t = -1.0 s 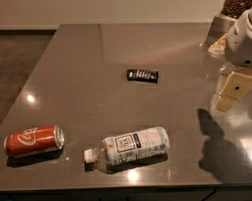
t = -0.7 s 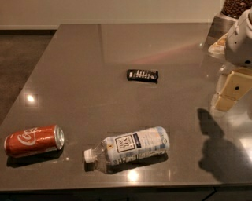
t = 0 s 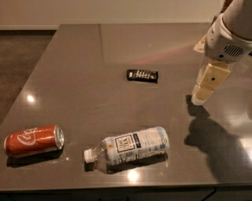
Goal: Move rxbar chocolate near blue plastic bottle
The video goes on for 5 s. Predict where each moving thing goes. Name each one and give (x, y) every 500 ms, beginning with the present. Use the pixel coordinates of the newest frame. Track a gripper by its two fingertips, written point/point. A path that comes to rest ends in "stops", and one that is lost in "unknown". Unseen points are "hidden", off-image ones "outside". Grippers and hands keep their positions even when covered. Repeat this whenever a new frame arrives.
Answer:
black RXBAR chocolate bar: (143, 76) (143, 76) (143, 76) (143, 76) (143, 76) (142, 77) (143, 86) (140, 104) (139, 117) (139, 119) (140, 121)
robot gripper: (196, 103)/(195, 49) (175, 95)/(177, 50) (154, 92)/(159, 54) (146, 92)/(150, 62) (142, 86)/(145, 68) (143, 82)/(144, 72) (144, 80)/(144, 77) (142, 96)/(141, 93) (140, 108)/(139, 105) (141, 110)/(140, 107) (141, 112)/(140, 109)

